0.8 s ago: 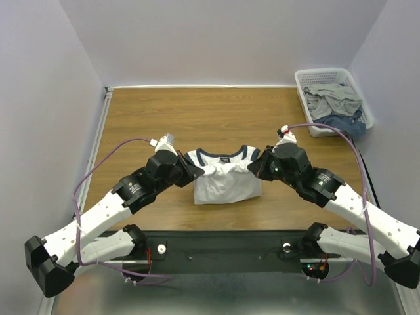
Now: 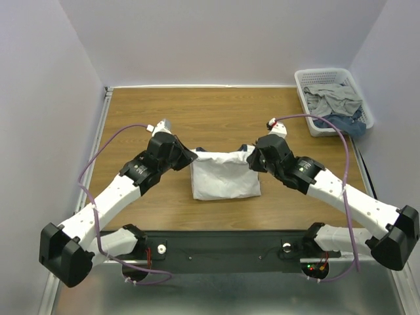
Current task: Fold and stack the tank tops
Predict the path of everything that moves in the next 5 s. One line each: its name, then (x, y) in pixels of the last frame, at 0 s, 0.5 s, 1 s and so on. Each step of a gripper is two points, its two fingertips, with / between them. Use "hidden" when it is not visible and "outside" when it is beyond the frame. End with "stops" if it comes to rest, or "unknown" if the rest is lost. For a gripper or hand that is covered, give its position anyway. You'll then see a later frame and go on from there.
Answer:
white tank top with navy trim: (225, 173) (225, 171) (223, 167) (223, 167) (224, 166) (222, 164) (220, 163) (220, 163) (224, 168) (227, 172) (209, 157)
robot's left gripper: (195, 155)/(195, 155) (199, 148)/(199, 148) (198, 143)/(201, 140) (197, 138)/(204, 134) (209, 167)/(211, 166) (199, 167)/(201, 166) (191, 136)/(195, 133) (198, 181)/(207, 172) (205, 199)/(214, 187) (203, 189)/(209, 183) (186, 151)/(186, 151)
robot's right gripper: (249, 157)/(249, 157) (250, 150)/(250, 150) (241, 143)/(247, 144) (240, 136)/(246, 137) (236, 142)/(240, 143) (243, 137)/(251, 139) (243, 132)/(251, 134) (238, 147)/(246, 147) (248, 168)/(256, 169) (246, 176)/(254, 179) (236, 156)/(249, 160)

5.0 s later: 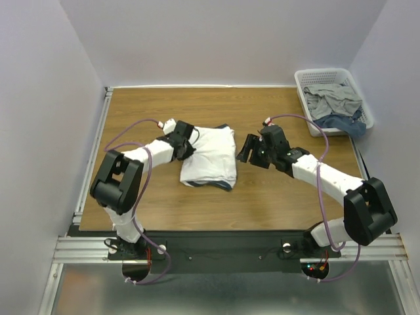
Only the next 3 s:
white tank top with navy trim: (209, 157) (171, 124) (147, 115) (130, 112) (126, 112) stops
robot's left gripper: (189, 154)/(189, 154) (153, 118)/(153, 118) (126, 109)/(126, 109) (109, 108)/(111, 108) (107, 97)/(119, 97) (144, 79)/(165, 73) (194, 135)/(218, 135)
robot's right gripper: (236, 158)/(250, 162) (234, 155)/(248, 157) (235, 155)/(249, 157) (232, 155)/(247, 157) (233, 156)/(247, 157) (234, 153)/(250, 155) (243, 140)/(263, 144)

